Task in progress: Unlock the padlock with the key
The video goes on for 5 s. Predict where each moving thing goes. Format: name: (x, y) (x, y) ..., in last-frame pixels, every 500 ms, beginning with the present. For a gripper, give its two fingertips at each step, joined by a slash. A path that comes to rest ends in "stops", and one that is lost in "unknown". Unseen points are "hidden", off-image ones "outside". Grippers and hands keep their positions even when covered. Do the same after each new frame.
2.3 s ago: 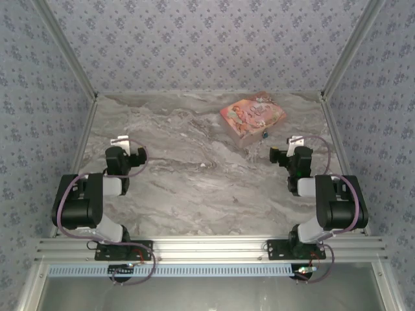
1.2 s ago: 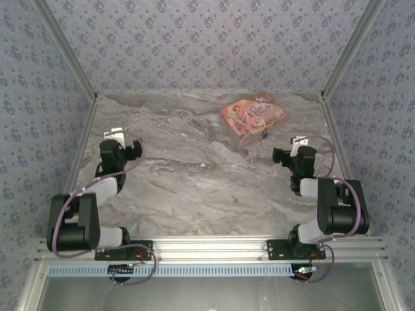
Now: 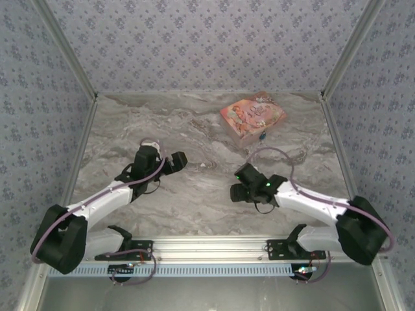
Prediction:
robot's left gripper: (167, 163)/(184, 157) (164, 160)/(181, 153) (161, 160)/(179, 153) (161, 161)/(179, 154) (161, 161)/(179, 154) (164, 156)/(182, 150) (183, 155)/(196, 145) (202, 160)/(202, 141) (206, 161)/(204, 145) (205, 158)/(203, 148) (205, 156)/(204, 150)
robot's right gripper: (235, 193)/(251, 193) (230, 195)/(243, 194) (232, 199)/(243, 199) (236, 201)/(244, 201) (242, 201)/(243, 201) (243, 194)/(244, 194) (240, 174)/(240, 174) (223, 156)/(223, 155) (205, 156)/(205, 156) (204, 161)/(204, 161) (208, 161)/(208, 161)

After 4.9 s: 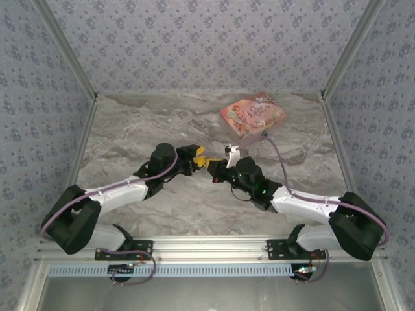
small silver key: (206, 162) hidden hidden hidden hidden hidden hidden hidden (206, 132) (215, 127) (218, 130)
robot's left gripper: (205, 156)/(204, 150) (206, 154)/(206, 154) (207, 161)/(206, 151) (207, 159)/(206, 152) (206, 156)/(206, 155) (207, 156)/(206, 155) (206, 156)/(206, 155) (206, 155)/(206, 155) (203, 127)/(203, 127) (213, 119)/(213, 119) (220, 121)/(220, 121)
robot's right gripper: (208, 161)/(208, 161) (208, 161)/(208, 161) (210, 157)/(210, 157) (205, 158)/(205, 158) (206, 159)/(207, 159) (207, 160)/(207, 160) (208, 160)/(208, 160) (209, 161)/(210, 161) (217, 157)/(227, 155) (226, 152)/(232, 148) (223, 140)/(225, 136)

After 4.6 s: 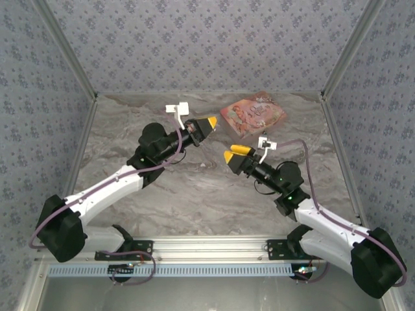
small silver key: (217, 128) (218, 131) (220, 131) (220, 131) (220, 132) (219, 132) (229, 146) hidden hidden hidden hidden
pink illustrated box: (252, 119) (252, 119) (252, 119) (252, 119) (252, 119) (252, 119) (252, 119) (252, 119) (253, 119) (252, 121) (247, 129)
small blue padlock: (265, 135) (263, 136) (263, 136) (264, 135) (264, 135) (263, 136) (265, 135) (263, 136) (263, 136) (261, 139) (250, 149)
robot's left gripper: (215, 119)/(215, 119) (220, 120)/(220, 120) (221, 123)/(221, 123) (221, 123)/(221, 123) (221, 123)/(221, 123) (220, 123)/(220, 123) (204, 125)/(216, 123) (215, 138)/(233, 131) (226, 140)/(243, 132) (227, 142)/(242, 135) (211, 149)/(225, 142)
robot's right gripper: (226, 152)/(232, 147) (222, 138)/(224, 135) (219, 133)/(220, 132) (218, 133)/(218, 132) (217, 134)/(218, 133) (217, 135)/(217, 135) (229, 151)/(229, 151) (256, 173)/(256, 173) (259, 175)/(260, 175) stops

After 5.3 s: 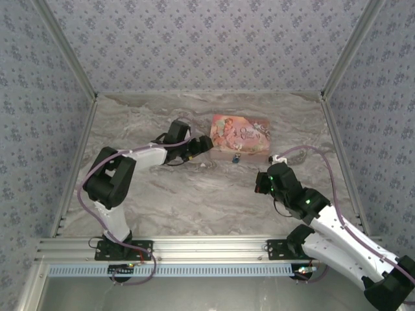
pink illustrated box: (240, 138) (230, 143) (226, 143) stops
small blue padlock: (236, 159) (219, 162) (217, 163) (217, 163) (217, 164) (217, 164) hidden hidden hidden hidden hidden
robot's left gripper: (196, 154)/(210, 147) (183, 150)/(197, 141) (172, 151)/(188, 148) (192, 165)/(205, 167) (205, 161)/(215, 164) (209, 161)/(217, 164) (214, 163)/(220, 166) (216, 163)/(222, 165) stops
robot's right gripper: (259, 176)/(259, 176) (257, 175)/(258, 175) (242, 170)/(242, 170) (241, 159)/(241, 159) stops

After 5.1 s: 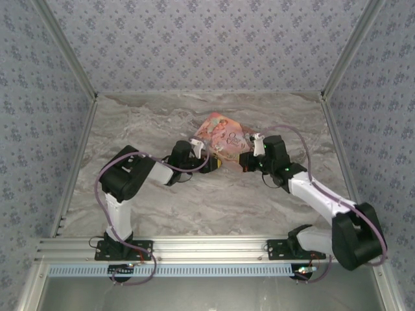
small silver key: hidden (237, 178) (233, 177) (229, 175) (228, 173) (226, 170) stops
pink illustrated box: (226, 141) (229, 144) (232, 144) (234, 144) (234, 144) stops
robot's right gripper: (239, 157)/(239, 157) (238, 181)/(238, 181) (235, 183)/(235, 183) (232, 180)/(232, 179) (231, 177)/(231, 177) (229, 175)/(230, 175) stops

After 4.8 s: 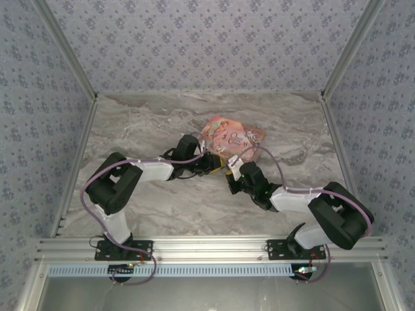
robot's left gripper: (221, 167)/(223, 166) (221, 166)/(223, 165) (221, 165)/(223, 163) (222, 163)/(224, 162) (223, 162)/(225, 160) (223, 161)/(225, 160) (228, 169)/(232, 166) (222, 173)/(229, 167) (221, 172)/(226, 165) (224, 173)/(228, 167) (228, 170)/(230, 166)
robot's right gripper: (228, 173)/(228, 173) (228, 172)/(229, 171) (228, 169)/(228, 169) (227, 167)/(227, 166) (227, 165)/(227, 164) (227, 164)/(228, 164) (231, 172)/(231, 171) stops

